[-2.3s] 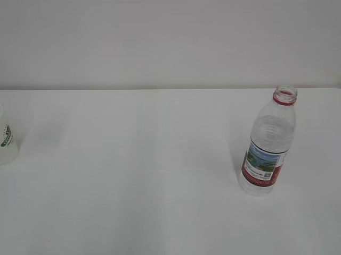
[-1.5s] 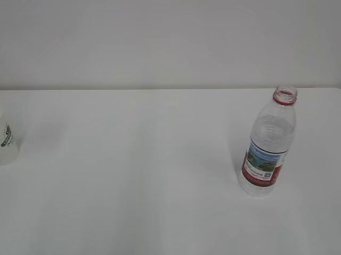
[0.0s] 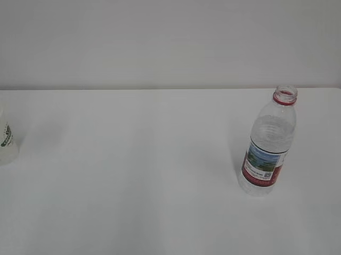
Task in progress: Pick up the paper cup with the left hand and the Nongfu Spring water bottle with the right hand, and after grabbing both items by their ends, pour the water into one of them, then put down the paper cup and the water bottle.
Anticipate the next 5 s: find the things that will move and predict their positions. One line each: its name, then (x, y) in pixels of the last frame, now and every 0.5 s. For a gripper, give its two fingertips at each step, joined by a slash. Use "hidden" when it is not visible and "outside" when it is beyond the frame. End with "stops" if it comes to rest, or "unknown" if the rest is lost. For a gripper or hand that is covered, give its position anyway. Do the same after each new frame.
robot's right gripper: outside outside outside outside outside outside outside outside (335, 88)/outside (315, 104)/outside (305, 127)/(340, 116)

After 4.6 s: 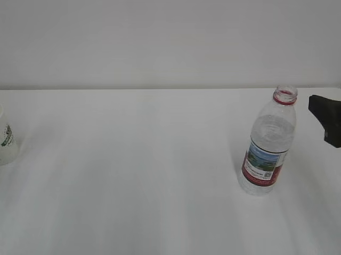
robot's left gripper: outside outside outside outside/(3, 173) outside/(11, 171) outside/(13, 171) outside/(16, 178) outside/(16, 178) outside/(19, 179) stops
robot's right gripper: (312, 109)/outside (304, 132)/(338, 121) (305, 154)/(339, 143) (292, 178)/(323, 167) (283, 181)/(312, 170) (276, 178)/(304, 166) (274, 184)/(302, 172) (274, 184)/(302, 172) (274, 186)/(302, 170) (266, 196)/(293, 180) (260, 178)/(287, 164)

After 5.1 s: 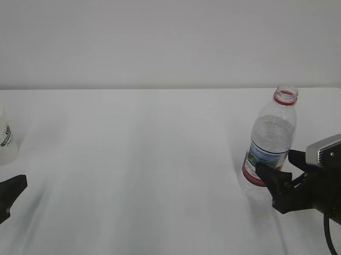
clear water bottle with red label: (268, 143) (268, 143) (268, 143) (268, 143) (266, 143) (266, 143) (268, 139) (271, 133) stops
robot's left gripper: outside/(21, 180) outside/(21, 180) outside/(21, 180) outside/(21, 180) outside/(21, 180) outside/(21, 181) outside/(16, 178) outside outside outside outside
robot's right gripper: (259, 175)/(286, 161) (254, 165)/(282, 152) (247, 170)/(275, 157) (243, 164)/(269, 152) (241, 163)/(262, 152) (241, 165)/(261, 154) (243, 157)/(263, 146) (244, 154)/(264, 142) stops

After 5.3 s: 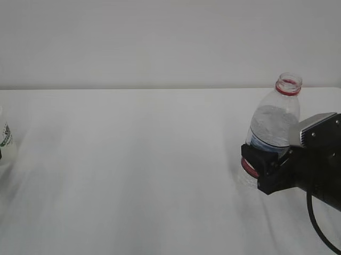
white paper cup with green logo: (4, 138) (4, 138) (4, 138) (3, 138) (1, 139) (1, 136) (1, 133) (2, 131) (5, 134) (6, 134) (4, 129)
robot's left gripper: outside outside outside/(2, 143) outside/(5, 141) outside/(0, 134) outside/(4, 134) outside/(5, 130) outside/(4, 131) outside/(15, 136) outside/(8, 134) outside/(2, 131)

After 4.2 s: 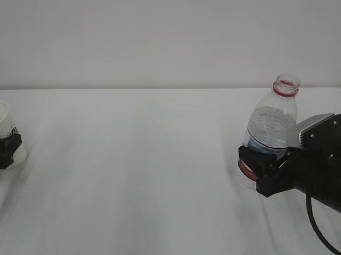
clear water bottle with red label: (268, 135) (269, 132) (269, 128) (270, 125) (271, 124) (272, 125) (267, 133) (263, 138) (257, 127) (251, 117) (245, 103)
white paper cup with green logo: (6, 136) (5, 132) (4, 128) (11, 125) (32, 127) (65, 140) (96, 163) (117, 183) (140, 181) (163, 180) (168, 182)
robot's left gripper: outside/(14, 138) outside/(5, 135) outside/(2, 126) outside/(18, 126) (32, 129)/(54, 138) (69, 138)/(88, 152) (101, 158)/(117, 180) (122, 178)/(136, 205) (138, 159)/(152, 185) (165, 168)/(177, 202) (169, 173)/(181, 210)
robot's right gripper: (241, 156)/(261, 144) (241, 157)/(260, 144) (239, 156)/(258, 143) (241, 149)/(261, 135) (241, 153)/(261, 137) (243, 155)/(261, 138) (240, 163)/(257, 145) (237, 171)/(253, 150) (233, 170)/(249, 149) (227, 154)/(243, 132) (222, 138)/(236, 115)

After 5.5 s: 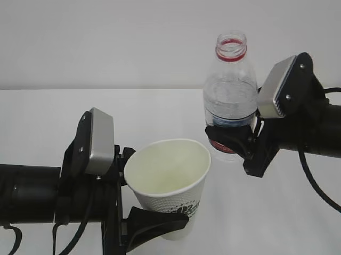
clear water bottle with red label: (230, 99) (219, 94) (215, 82) (214, 80) (212, 77) (210, 75) (210, 79) (210, 81) (211, 82) stops
white paper cup with green logo: (169, 186) (171, 187) (172, 191) (173, 193) (173, 194) stops
robot's left gripper: (170, 177)/(181, 216) (173, 177)/(183, 217) (177, 181)/(185, 223) (179, 178)/(187, 220) (178, 181)/(186, 224) (177, 185)/(184, 229) (179, 184)/(186, 228) (180, 184)/(186, 230) stops
robot's right gripper: (211, 136)/(223, 111) (204, 131)/(215, 104) (202, 117)/(212, 88) (202, 111)/(210, 80) (203, 112)/(209, 80) (201, 102)/(207, 69) (202, 101)/(207, 67) (202, 101)/(206, 67) (204, 97)/(207, 63) (205, 96)/(207, 62) (205, 91)/(207, 58)

